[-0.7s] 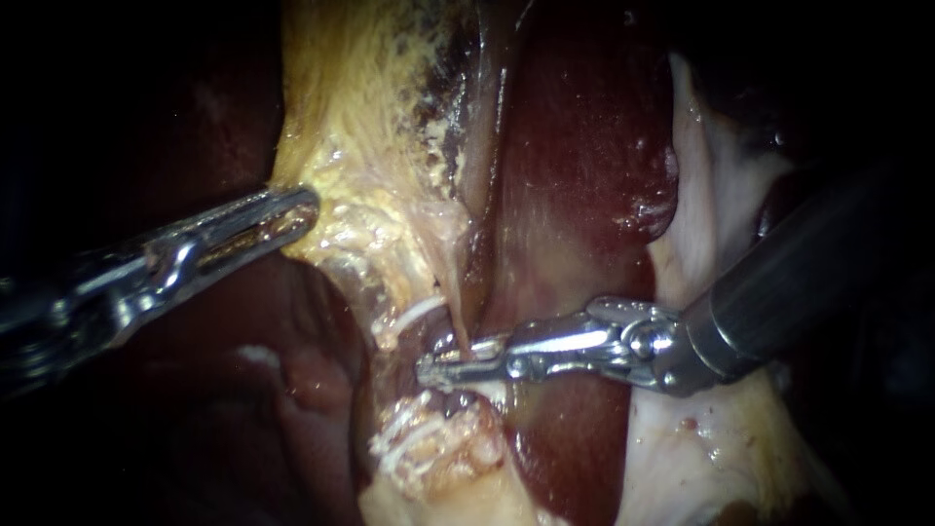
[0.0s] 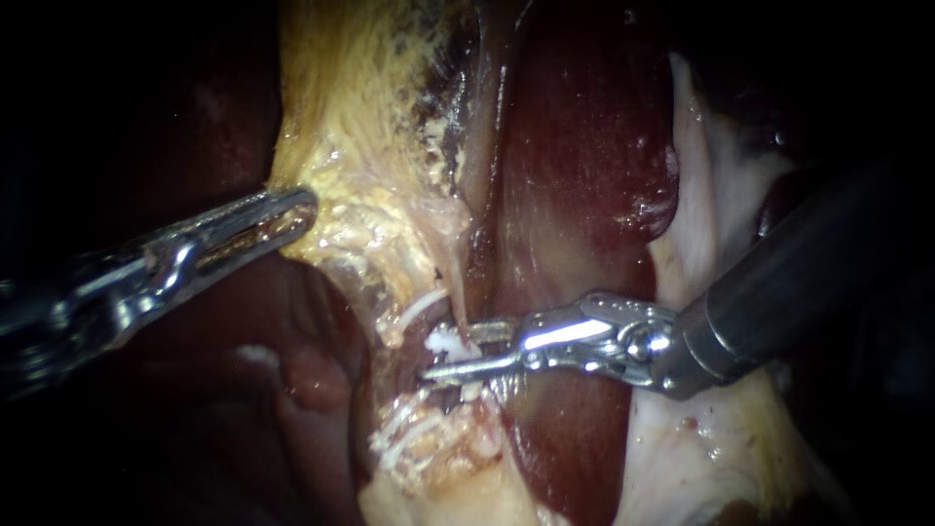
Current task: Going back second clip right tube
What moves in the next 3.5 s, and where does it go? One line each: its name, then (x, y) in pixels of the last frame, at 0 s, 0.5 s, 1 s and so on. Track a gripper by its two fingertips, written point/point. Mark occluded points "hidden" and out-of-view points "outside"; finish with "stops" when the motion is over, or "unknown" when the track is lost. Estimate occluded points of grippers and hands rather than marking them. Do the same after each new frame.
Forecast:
white surgical clip: (453, 345) (461, 357) (457, 356) (454, 352) (458, 352) (459, 355) (464, 359) (489, 367)
yellowish gallbladder: (380, 143) (380, 144) (380, 144) (380, 143) (381, 143) (383, 145) (392, 146) (447, 149)
left gripper: (316, 197)/(311, 218) (314, 196)/(311, 218) (316, 198)/(312, 219) (317, 199)/(313, 219) (317, 199)/(313, 219) (319, 199)/(315, 220) (335, 202)/(332, 222) (435, 216)/(432, 234)
right gripper: (419, 377)/(435, 332) (418, 400)/(434, 346) (418, 401)/(433, 343) (438, 390)/(448, 332) (472, 380)/(474, 323) (519, 361)/(516, 288) (562, 342)/(555, 252) (560, 345)/(552, 254)

